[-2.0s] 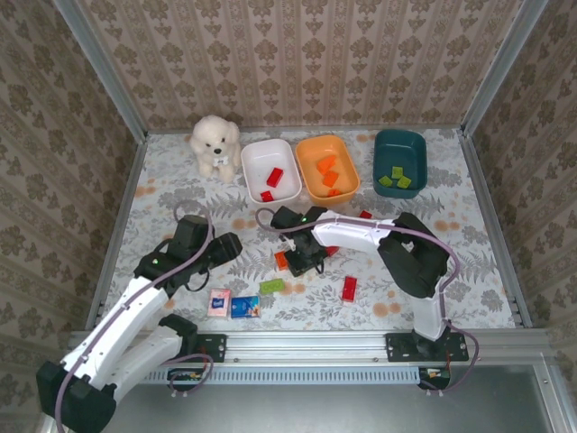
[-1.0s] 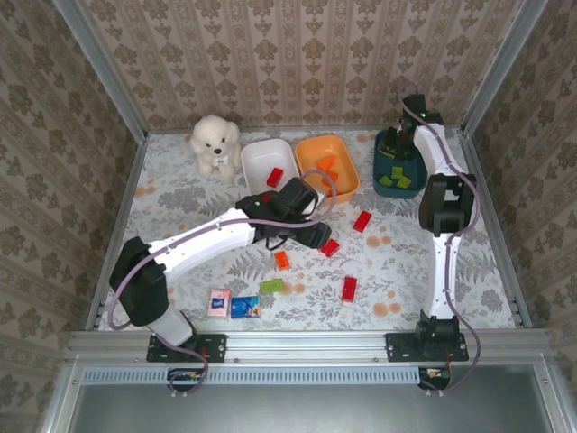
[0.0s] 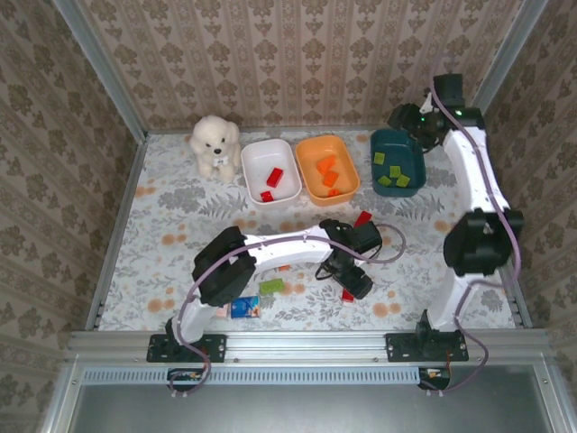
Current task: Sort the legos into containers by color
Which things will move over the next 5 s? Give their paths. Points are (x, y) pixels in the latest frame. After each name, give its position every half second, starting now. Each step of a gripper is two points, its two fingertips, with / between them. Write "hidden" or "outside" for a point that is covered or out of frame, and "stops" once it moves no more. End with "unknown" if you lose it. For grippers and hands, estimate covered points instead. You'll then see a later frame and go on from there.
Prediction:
red lego brick: (349, 289) (345, 286) (324, 254) (294, 204) (285, 185) (289, 186) stops
long orange lego brick: (281, 260) hidden hidden (281, 260) (281, 260) (281, 260) (281, 260) (288, 249) hidden (343, 183) (344, 184)
robot's left gripper: (339, 275)/(359, 292) (342, 284)/(350, 290) (313, 215)/(322, 218) (279, 176)/(287, 176) (281, 181)/(296, 181) (250, 171)/(269, 167) (205, 232)/(224, 223) (214, 244)/(233, 236) (260, 233)/(280, 231) (275, 230)/(295, 231) (311, 237)/(332, 245)
robot's right gripper: (393, 123)/(410, 134) (393, 151)/(411, 163) (378, 153)/(397, 163) (349, 200)/(368, 206) (335, 211)/(356, 214) (280, 252)/(300, 244) (273, 265)/(292, 257) (284, 247)/(292, 244) (329, 168)/(337, 167) (338, 180)/(348, 180) (334, 167)/(353, 168)

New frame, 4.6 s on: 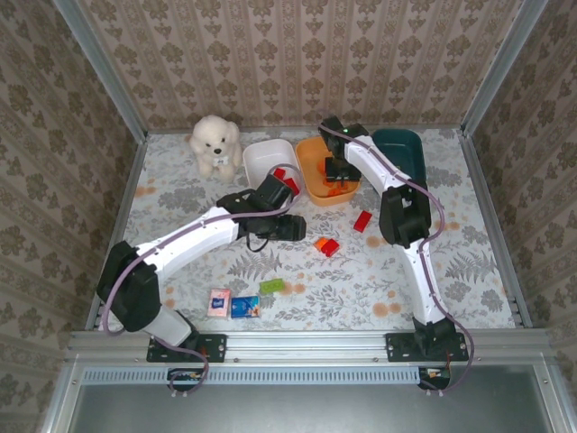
red lego brick: (330, 247) (330, 247) (330, 247) (330, 248) (329, 248) hidden (269, 160) (266, 169) stops
robot's left gripper: (278, 231)/(300, 232) (320, 237)/(339, 246) (331, 234)/(349, 250) (330, 240)/(342, 252) (332, 240)/(339, 246) (289, 160)/(298, 161) (265, 154)/(273, 154) (257, 162)/(272, 160) (246, 156)/(263, 150) (206, 222)/(222, 208) (193, 245)/(208, 230)
robot's right gripper: (337, 180)/(350, 180) (339, 159)/(358, 161) (388, 196)/(411, 205) (389, 206)/(412, 215) (388, 201)/(411, 211) (378, 194)/(398, 203) (354, 200)/(372, 208) (328, 218)/(347, 221) (284, 289)/(294, 267) (279, 298)/(281, 270) (271, 293)/(274, 271)

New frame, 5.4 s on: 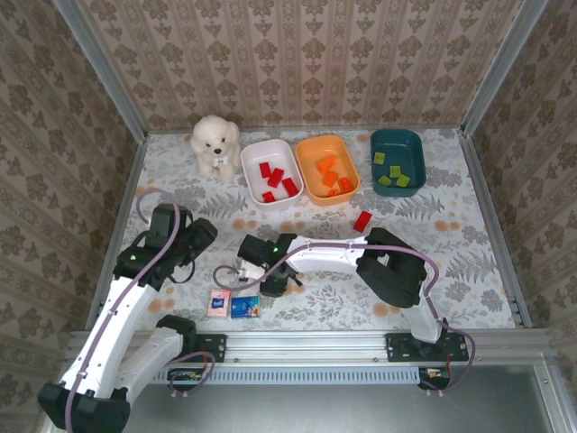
red lego brick: (362, 221) (362, 221) (362, 221) (362, 221) (362, 221) (362, 221) (362, 221) (361, 221) (359, 221) hidden (276, 152)
robot's left gripper: (195, 244)/(210, 230) (228, 239)/(246, 231) (283, 211)/(302, 211) (306, 208)/(324, 211) (324, 210)/(341, 216) (341, 211)/(360, 219) (349, 216)/(370, 226) (355, 217)/(365, 221) (354, 210)/(362, 214) (286, 141)/(295, 141) (274, 151)/(281, 149)
robot's right gripper: (272, 288)/(274, 279) (317, 203)/(325, 198) (382, 152)/(391, 154) (393, 148)/(402, 152) (390, 149)/(403, 156) (398, 130)/(414, 140) (410, 180)/(426, 196) (425, 192)/(442, 210) (422, 193)/(440, 209) (374, 192)/(394, 199) (360, 193)/(380, 199)

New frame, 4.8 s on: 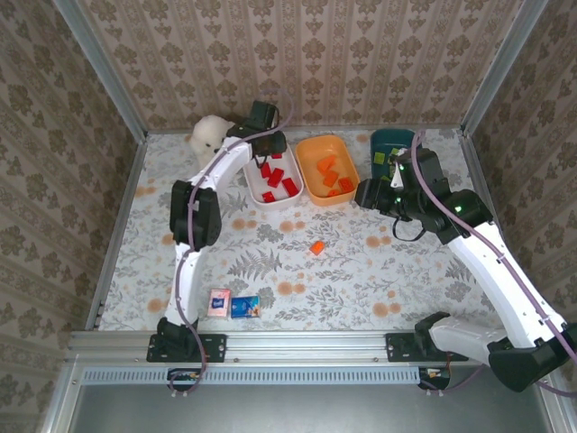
small orange lego brick: (317, 247) (317, 247) (317, 247) (317, 247) hidden hidden hidden hidden hidden (314, 183) (314, 183)
robot's left gripper: (273, 146)/(280, 145) (274, 148)/(281, 146) (274, 156)/(281, 152) (272, 153)/(286, 146) (249, 157)/(266, 147) (232, 222)/(250, 212) (227, 241)/(244, 230) (240, 234)/(257, 222) (239, 230)/(256, 218) (234, 226)/(250, 215) (224, 236)/(244, 226)
robot's right gripper: (360, 193)/(380, 199) (360, 193)/(381, 199) (359, 194)/(380, 200) (343, 204)/(365, 206) (309, 259)/(330, 248) (310, 256)/(326, 243) (316, 248)/(324, 242) (326, 165)/(335, 165) (316, 173)/(324, 174) (312, 177)/(326, 179) (335, 156)/(356, 158)

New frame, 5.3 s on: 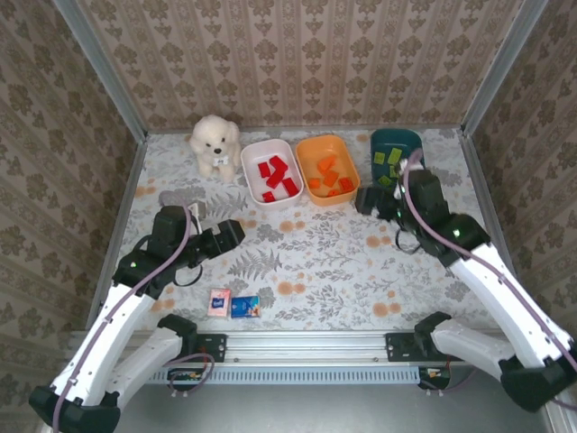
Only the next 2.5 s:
robot's left gripper: (215, 243)/(240, 231) (164, 250)/(196, 233) (161, 235)/(193, 231) (166, 216)/(198, 211) (168, 210)/(199, 206) (168, 210)/(200, 206)
robot's right gripper: (362, 193)/(397, 197) (402, 221)/(439, 230) (398, 216)/(430, 218) (389, 201)/(420, 202) stops

